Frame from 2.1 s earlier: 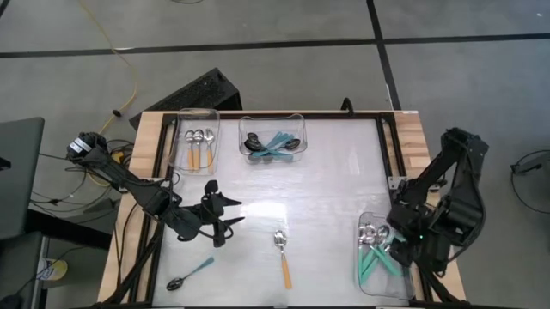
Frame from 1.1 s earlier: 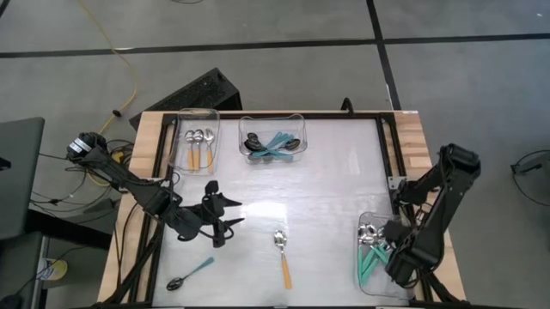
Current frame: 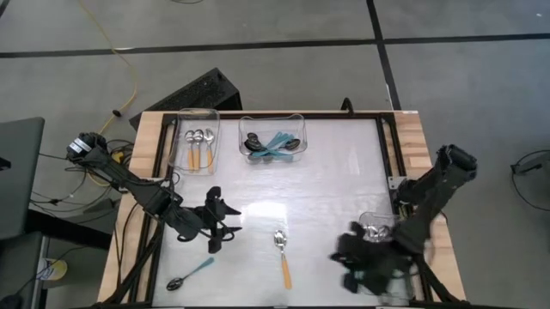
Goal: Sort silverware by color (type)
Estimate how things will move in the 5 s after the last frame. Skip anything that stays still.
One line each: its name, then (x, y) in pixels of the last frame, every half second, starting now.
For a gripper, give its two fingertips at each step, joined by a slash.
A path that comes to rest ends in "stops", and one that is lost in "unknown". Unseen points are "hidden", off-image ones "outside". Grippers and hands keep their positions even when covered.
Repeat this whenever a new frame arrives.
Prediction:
orange-handled spoon: (284, 259) (284, 259) (284, 259) (283, 259) (283, 252) (282, 214) (273, 193) (256, 188) (241, 185) (234, 183) (227, 170)
robot's left gripper: (241, 213)/(242, 226) (220, 215)/(219, 227) (213, 218)/(212, 231) (209, 225)/(207, 238) (210, 224)/(208, 237) (224, 225)/(224, 238) (246, 196)/(246, 207) (247, 194)/(245, 206) (248, 189)/(246, 202) (248, 190)/(246, 201) (249, 188)/(248, 191)
robot's right gripper: (330, 257)/(331, 256) (273, 260)/(273, 259) (278, 263)/(282, 258) (278, 264)/(288, 255) (283, 257)/(286, 255) (281, 220)/(283, 217) (271, 190)/(273, 187) (258, 191)/(258, 188) (241, 189)/(240, 185) (234, 186)/(234, 183) (235, 184)/(235, 181)

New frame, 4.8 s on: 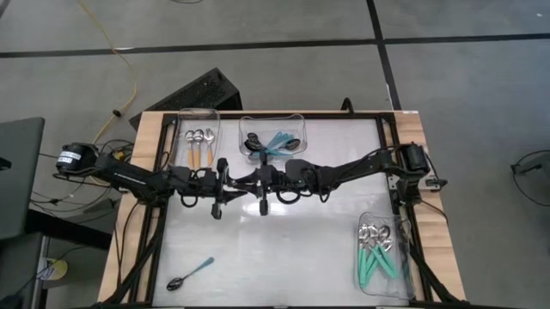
orange-handled spoon: (234, 183) (218, 151) (205, 129) (203, 146) stops
blue-handled dark spoon: (190, 274) (190, 274) (190, 274) (190, 274) (190, 274) (190, 274) (190, 274) (190, 274) (190, 273) (196, 265) (216, 246)
robot's left gripper: (249, 187)/(248, 193) (246, 175)/(246, 178) (204, 135)/(206, 136) (193, 146)/(199, 149) (197, 147)/(205, 152) (214, 216)/(215, 225) (189, 263)/(190, 273) (191, 270)/(191, 281) (190, 270)/(190, 279) (193, 268)/(193, 268) (224, 246)/(224, 246)
robot's right gripper: (234, 185)/(234, 182) (242, 187)/(244, 169) (253, 191)/(255, 170) (254, 197)/(255, 176) (256, 197)/(257, 177) (259, 202)/(260, 181) (256, 207)/(258, 187) (256, 215)/(259, 194) (257, 215)/(259, 195) (265, 240)/(267, 219) (264, 256)/(266, 236)

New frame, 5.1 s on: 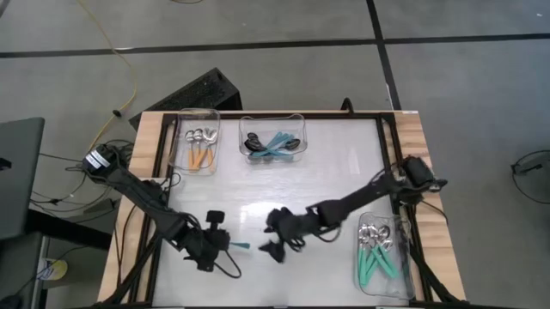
blue-handled dark spoon: (221, 242) (230, 227) (231, 222) (232, 224) (245, 195) (261, 164) (270, 146) stops
robot's left gripper: (228, 242)/(228, 242) (236, 226)/(236, 226) (237, 222)/(237, 222) (238, 223)/(238, 223) (229, 210)/(230, 220) (210, 196)/(213, 207) (213, 198)/(216, 209) (237, 209)/(236, 221) (220, 174)/(220, 186) (204, 166)/(204, 175) (213, 175)/(214, 184)
robot's right gripper: (259, 249)/(264, 232) (247, 237)/(253, 226) (248, 231)/(253, 223) (253, 228)/(253, 227) (259, 197)/(259, 197) (282, 141)/(282, 140) (285, 141)/(289, 137) (313, 159)/(317, 151) (330, 186)/(333, 178) (334, 177)/(334, 169) (336, 176)/(336, 169)

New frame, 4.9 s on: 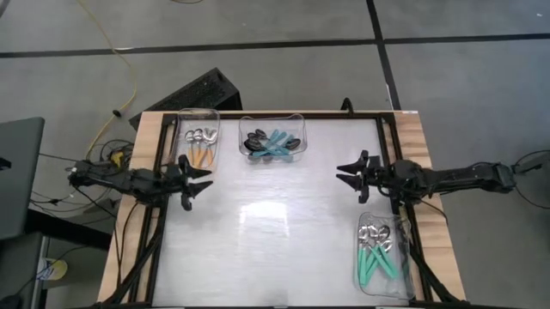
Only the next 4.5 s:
robot's left gripper: (211, 174)/(212, 182) (214, 190)/(212, 199) (214, 194)/(212, 204) (217, 198)/(215, 206) (218, 204)/(218, 204) (219, 197)/(219, 197) stops
robot's right gripper: (336, 175)/(336, 167) (335, 179)/(336, 172) (336, 184)/(336, 178) (342, 182)/(342, 178) stops

